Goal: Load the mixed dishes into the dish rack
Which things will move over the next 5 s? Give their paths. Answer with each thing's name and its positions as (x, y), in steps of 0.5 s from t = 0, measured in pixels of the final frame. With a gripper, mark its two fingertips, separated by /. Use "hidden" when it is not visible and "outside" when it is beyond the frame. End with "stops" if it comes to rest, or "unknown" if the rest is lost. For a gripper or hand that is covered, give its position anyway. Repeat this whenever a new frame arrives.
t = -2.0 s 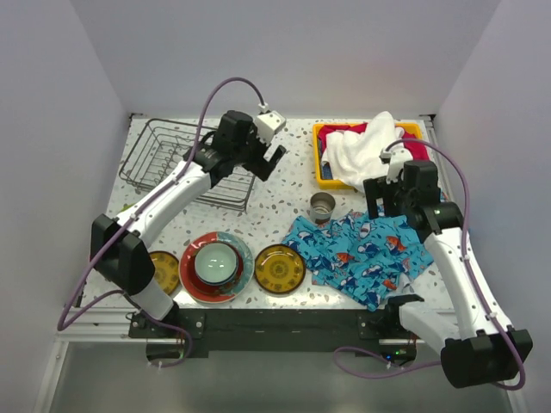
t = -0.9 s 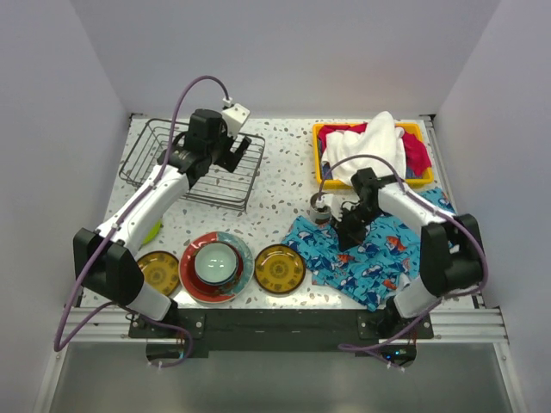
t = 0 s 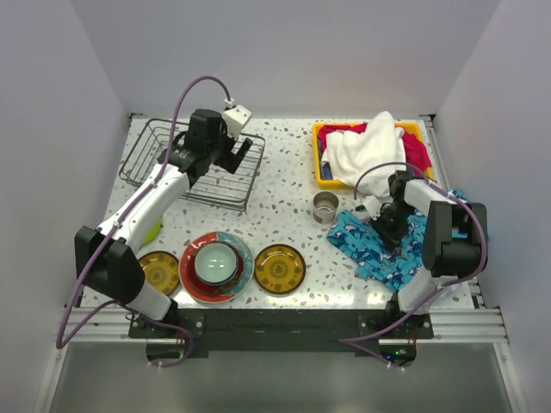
blue shark-print cloth: (405, 244) (420, 241) stops
wire dish rack: (193, 163) (193, 163) (193, 163) (193, 163) (193, 163) (201, 165) (212, 167) (232, 168) (246, 163) (261, 157) (268, 155)
robot's left gripper: (210, 139)/(236, 157) (199, 136)/(227, 153) (165, 138)/(194, 151) (140, 157)/(169, 166) (155, 193)/(174, 201) (157, 209)/(166, 214) (169, 211)/(169, 211) (184, 189)/(184, 189) (207, 162)/(207, 162) (221, 159)/(222, 159) (200, 164)/(211, 169)
robot's right gripper: (389, 250)/(390, 250) (402, 227)/(403, 227) (321, 174)/(330, 160) (271, 144)/(280, 133) (250, 142)/(261, 134) (255, 141)/(257, 139) (269, 150)/(271, 149) (293, 172)/(295, 170) (293, 182)/(302, 174) (289, 195)/(297, 188) (287, 197)/(292, 187)

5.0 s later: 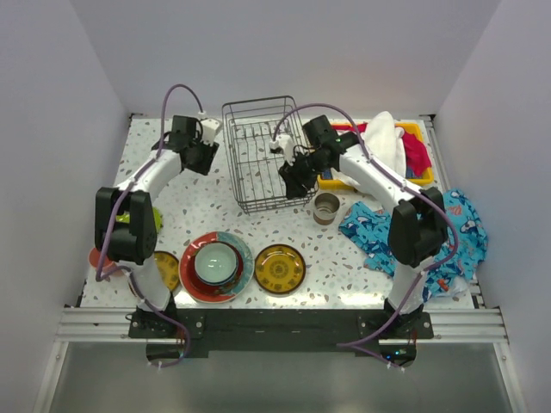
wire dish rack: (268, 155) (269, 159) (269, 170) stops
pink cup: (108, 259) (108, 259) hidden hidden (108, 259) (108, 259) hidden hidden (190, 166) (226, 160) (234, 163)
robot's left gripper: (198, 164)/(210, 169) (185, 166)/(197, 170) (177, 161)/(192, 167) (161, 175)/(182, 184) (124, 231)/(146, 239) (107, 257)/(129, 261) (119, 260)/(121, 260) (140, 182)/(140, 182) (197, 181)/(197, 181) (226, 177)/(226, 177) (232, 179)/(232, 179)
robot's right gripper: (287, 198)/(291, 188) (295, 207)/(295, 204) (288, 225)/(288, 222) (290, 208)/(291, 195) (263, 176)/(272, 162) (261, 177)/(270, 164) (262, 181)/(271, 169) (251, 153)/(266, 153) (245, 135)/(255, 152) (235, 140)/(245, 159) (234, 147)/(241, 161)

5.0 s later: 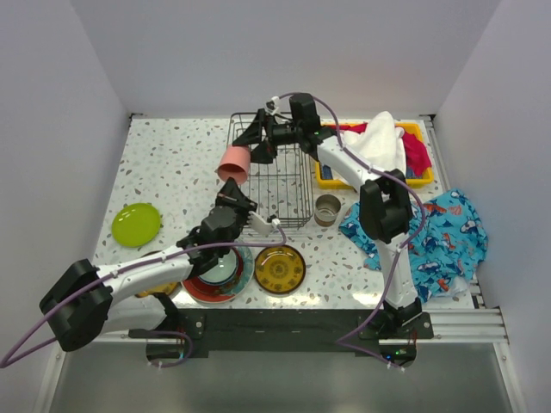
pink cup: (234, 163) (238, 140) (252, 128) (267, 116) (271, 128) (270, 133) stops
robot's left gripper: (232, 178)/(232, 179) (244, 181)/(244, 202) (211, 177)/(223, 202) (194, 175)/(209, 198) (191, 172)/(207, 195) (194, 169)/(212, 194) (206, 168)/(229, 192) (219, 177)/(239, 202) (206, 167)/(229, 190) (203, 160)/(229, 184) (239, 147)/(264, 163)
robot's right gripper: (233, 146)/(241, 161) (237, 125)/(244, 132) (259, 112)/(274, 107) (261, 109)/(277, 101) (262, 125)/(278, 116) (261, 140)/(282, 127) (318, 162)/(331, 139) (335, 229)/(335, 206) (328, 227)/(326, 212) (331, 222)/(331, 222) (341, 186)/(341, 185)

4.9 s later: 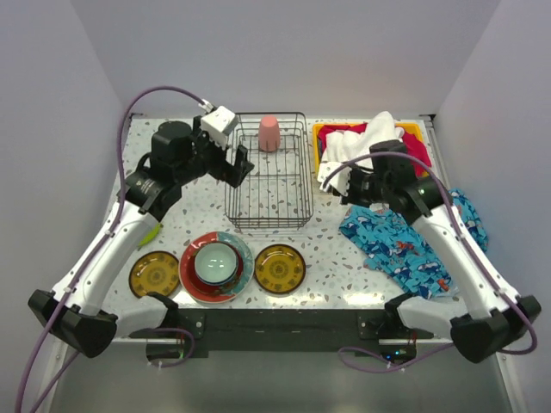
cream and brown metal cup: hidden (336, 170) (288, 170) (279, 158) (273, 155) (273, 149) (263, 117) (251, 129) stops
robot's left gripper: (226, 145)/(253, 164) (265, 155)/(274, 147) (275, 154)/(279, 135) (270, 157)/(274, 135) (269, 161)/(273, 138) (271, 155)/(274, 138) (259, 106)/(272, 103) (243, 120)/(261, 125) (236, 104)/(256, 111) (238, 112)/(257, 118) (237, 120)/(256, 125)
robot's right gripper: (341, 191)/(341, 190) (328, 183)/(328, 182) (283, 187)/(283, 187) (271, 176)/(271, 175) (266, 168)/(266, 167) (265, 177)/(267, 165) (301, 199)/(311, 176) (321, 202)/(333, 181) (324, 205)/(337, 184) (327, 208)/(340, 187) (327, 212)/(339, 191)

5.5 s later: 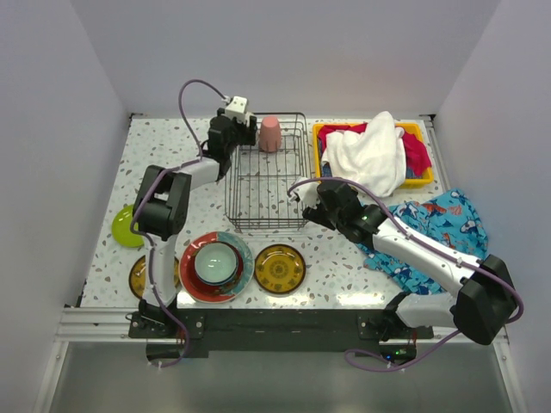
robot's left gripper: (237, 121)/(256, 126) (239, 120)/(262, 127) (206, 88)/(234, 96) (153, 169)/(175, 178) (175, 210)/(187, 219) (196, 222)/(203, 230) (175, 203)/(191, 209) (172, 200)/(188, 203) stops
robot's right gripper: (327, 211)/(339, 190) (327, 209)/(339, 188) (308, 195)/(325, 175) (285, 207)/(300, 187) (288, 233)/(299, 212) (278, 225)/(292, 207) (252, 247)/(253, 226) (232, 289)/(223, 268) (223, 284)/(219, 275) (224, 284)/(222, 279) (223, 281)/(222, 280)

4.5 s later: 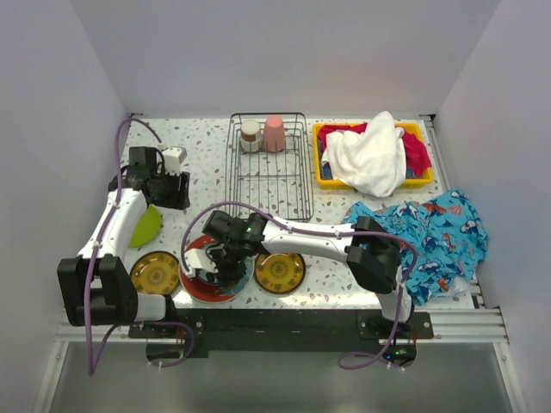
pale green bowl: (216, 262) (216, 262) (216, 262) (216, 262) (216, 252) (220, 208) (253, 172) (256, 177) (261, 192) (274, 196) (285, 198)
robot's left gripper: (172, 201)/(189, 204) (174, 201)/(190, 204) (176, 201)/(192, 204) (177, 201)/(193, 204) (176, 196)/(192, 198) (150, 144)/(171, 147) (162, 134)/(180, 138) (161, 128)/(179, 132) (160, 128)/(178, 133) (162, 129)/(180, 134) (160, 146)/(182, 152)
robot's right gripper: (224, 284)/(222, 280) (223, 281)/(222, 280) (226, 284)/(224, 280) (223, 282)/(223, 281) (222, 276)/(221, 276) (221, 211)/(221, 211) (253, 170)/(254, 170) (257, 168)/(257, 168) (260, 180)/(261, 180) (281, 182)/(289, 187) (282, 181)/(287, 181)

